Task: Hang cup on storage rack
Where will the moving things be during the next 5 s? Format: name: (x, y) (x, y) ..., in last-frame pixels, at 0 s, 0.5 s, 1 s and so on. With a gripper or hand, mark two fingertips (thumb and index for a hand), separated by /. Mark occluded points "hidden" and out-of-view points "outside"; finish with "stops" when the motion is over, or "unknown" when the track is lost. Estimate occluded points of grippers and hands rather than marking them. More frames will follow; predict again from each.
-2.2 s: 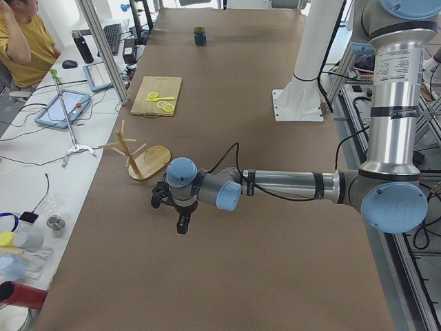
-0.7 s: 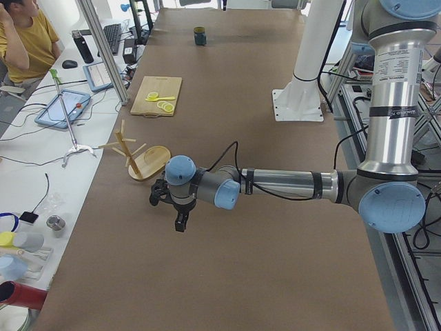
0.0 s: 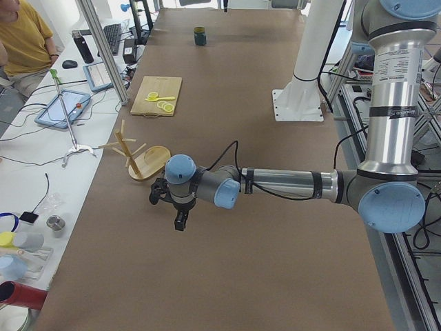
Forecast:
dark blue cup with yellow interior: (200, 37) (200, 37) (200, 37) (200, 37) (200, 37) (200, 37) (200, 37) (200, 40) (202, 57) (209, 78) (215, 92)
human hand on the right: (52, 61)/(55, 63) (65, 47)/(68, 48) (77, 33)/(81, 32) (82, 22)/(85, 20) (65, 22)/(66, 18) (47, 23)/(47, 17) (38, 23)/(38, 16) stops
robot's left gripper: (183, 226)/(190, 204) (183, 224)/(190, 202) (182, 222)/(189, 200) (181, 222)/(189, 200) (182, 223)/(190, 201) (182, 222)/(189, 200) (182, 221)/(189, 200) (182, 221)/(190, 200) (182, 221)/(190, 200) (181, 218)/(189, 197) (181, 217)/(189, 197)
robot's right gripper: (225, 10)/(225, 5) (225, 11)/(225, 7) (223, 10)/(222, 6) (208, 14)/(209, 9) (198, 24)/(199, 19) (199, 29)/(200, 24) (200, 31)/(200, 28) (198, 31)/(198, 31) (202, 52)/(202, 52) (210, 77)/(211, 77) (216, 86)/(216, 86)

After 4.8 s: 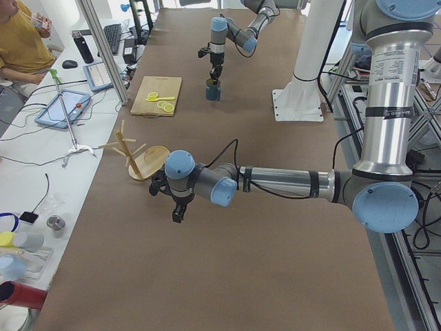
dark blue cup with yellow interior: (213, 90) (217, 94) (218, 96) stops
human hand on the right: (38, 21)/(39, 14) (38, 21)/(39, 14) (39, 21)/(40, 14) (40, 21)/(41, 14) (44, 22)/(48, 15) (48, 23)/(55, 16) (63, 22)/(70, 17) (79, 19)/(84, 16) (43, 6)/(51, 2) (38, 6)/(42, 2) (34, 7)/(33, 2)
robot's left gripper: (181, 218)/(189, 197) (181, 216)/(189, 195) (182, 216)/(191, 196) (183, 202)/(194, 185) (190, 159)/(203, 146) (197, 129)/(211, 119) (209, 111)/(223, 104) (213, 105)/(228, 98) (221, 98)/(235, 92) (221, 99)/(235, 92) (211, 102)/(225, 97)
robot's right gripper: (214, 84)/(214, 84) (218, 88)/(219, 88) (219, 90)/(221, 88) (215, 80)/(220, 74) (210, 63)/(215, 58) (207, 52)/(212, 48) (206, 41)/(209, 35) (211, 29)/(212, 23) (213, 26)/(214, 20) stops

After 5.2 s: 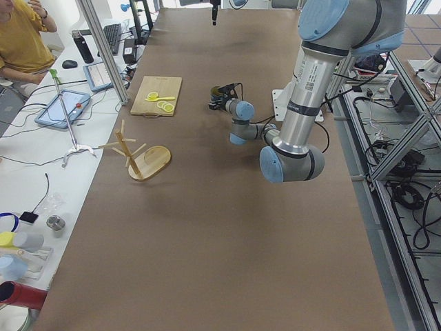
dark blue cup with yellow interior: (218, 98) (218, 98) (217, 98) (217, 97) (210, 97) (195, 96) (170, 96) (145, 95) (131, 99) (125, 106) (121, 113)
human hand on the right: (32, 7)/(29, 1) (39, 38)/(38, 43) (45, 49)/(45, 53) (51, 57)/(53, 61) stops
robot's left gripper: (211, 103)/(225, 98) (211, 103)/(224, 99) (212, 104)/(224, 100) (216, 104)/(223, 101) (218, 104)/(221, 102) (197, 102)/(199, 100) (175, 103)/(176, 99) (155, 100)/(153, 96) (139, 99)/(136, 96) (132, 106)/(128, 104) (132, 112)/(129, 111)
robot's right gripper: (214, 23)/(214, 17) (215, 21)/(216, 15) (215, 20)/(216, 14) (215, 20)/(216, 14) (215, 20)/(215, 14) (214, 17)/(215, 12) (213, 17)/(214, 11) (212, 16)/(213, 10) (212, 14)/(213, 9) stops

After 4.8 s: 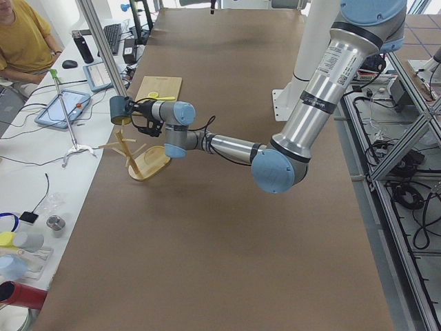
dark blue cup with yellow interior: (121, 110) (123, 116) (125, 122) (126, 125) stops
human hand on the left: (45, 74)/(50, 77) (45, 74)/(50, 77) (45, 74)/(50, 77) (45, 74)/(50, 77) (45, 74)/(50, 77) (45, 74)/(50, 77) (45, 74)/(50, 77) (46, 65)/(53, 68) (48, 55)/(56, 57) (50, 44)/(61, 46) (51, 44)/(61, 45)
human hand on the right: (53, 60)/(55, 63) (53, 60)/(55, 63) (53, 60)/(55, 63) (53, 60)/(55, 63) (53, 60)/(55, 63) (53, 60)/(55, 63) (53, 60)/(55, 63) (51, 60)/(51, 64) (51, 54)/(54, 58) (54, 44)/(62, 49) (54, 44)/(63, 48)
robot's left gripper: (131, 109)/(127, 107) (136, 116)/(133, 114) (136, 121)/(132, 120) (136, 124)/(132, 123) (140, 126)/(130, 122) (148, 131)/(132, 120) (150, 145)/(138, 128) (150, 169)/(149, 146) (129, 200)/(138, 176) (134, 229)/(147, 208) (161, 221)/(168, 198)

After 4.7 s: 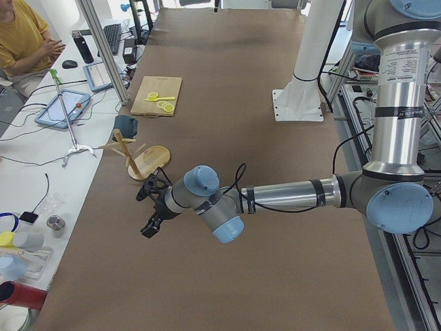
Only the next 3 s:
human hand on the left: (51, 40)/(62, 42) (52, 45)/(61, 47) (52, 51)/(60, 52) (52, 57)/(58, 59) (47, 68)/(52, 70) (45, 72)/(50, 74) (45, 72)/(50, 74)
human hand on the right: (55, 41)/(65, 46) (54, 45)/(62, 49) (52, 48)/(59, 53) (57, 47)/(62, 50) (78, 29)/(83, 29) (87, 23)/(91, 21) (87, 23)/(92, 21)
robot's left gripper: (143, 231)/(155, 209) (170, 217)/(175, 193) (190, 216)/(193, 192) (194, 225)/(198, 202) (199, 234)/(203, 211) stops

